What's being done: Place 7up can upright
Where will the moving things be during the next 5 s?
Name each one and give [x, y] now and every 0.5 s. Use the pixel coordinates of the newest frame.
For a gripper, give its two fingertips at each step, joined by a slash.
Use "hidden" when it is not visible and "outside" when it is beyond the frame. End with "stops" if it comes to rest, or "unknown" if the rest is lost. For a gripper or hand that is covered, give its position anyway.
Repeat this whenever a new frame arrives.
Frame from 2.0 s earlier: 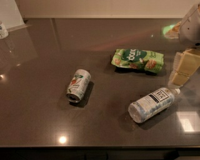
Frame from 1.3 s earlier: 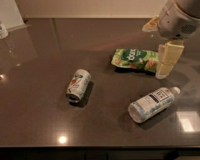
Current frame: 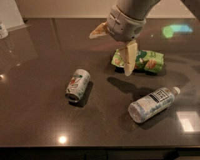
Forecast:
robot gripper: [90, 37]/[127, 75] [83, 47]/[123, 78] [75, 56]/[118, 82] [69, 65]/[113, 86] [65, 71]/[110, 89] [61, 76]/[107, 91] [60, 77]/[106, 91] [59, 78]/[105, 91] [58, 79]/[105, 92] [60, 81]/[102, 94] [65, 84]/[95, 94]

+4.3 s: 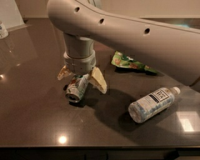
silver 7up can: [78, 86] [78, 86] [79, 88] [78, 77] [77, 67] [77, 60] [77, 58] [76, 59] [76, 61] [77, 62] [78, 65]
robot gripper: [58, 79]/[104, 93] [64, 83]/[97, 94] [69, 86]/[89, 93] [70, 75]/[86, 84] [71, 64]/[83, 76] [72, 56]/[80, 70] [72, 56]/[78, 70] [72, 57]/[77, 71] [73, 58]/[76, 73] [74, 59]/[77, 74] [75, 60]/[77, 76]

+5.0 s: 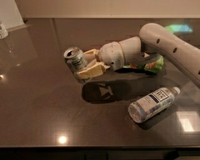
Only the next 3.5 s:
silver 7up can: [78, 65] [79, 68] [79, 69] [78, 71] [77, 72] [76, 73] [75, 74] [76, 78]
robot gripper: [75, 60]/[77, 76] [76, 62]/[77, 77] [77, 63]/[76, 78] [76, 64]/[75, 80] [74, 65]/[73, 82] [74, 66]/[72, 83] [73, 67]/[72, 84] [74, 58]/[82, 97]

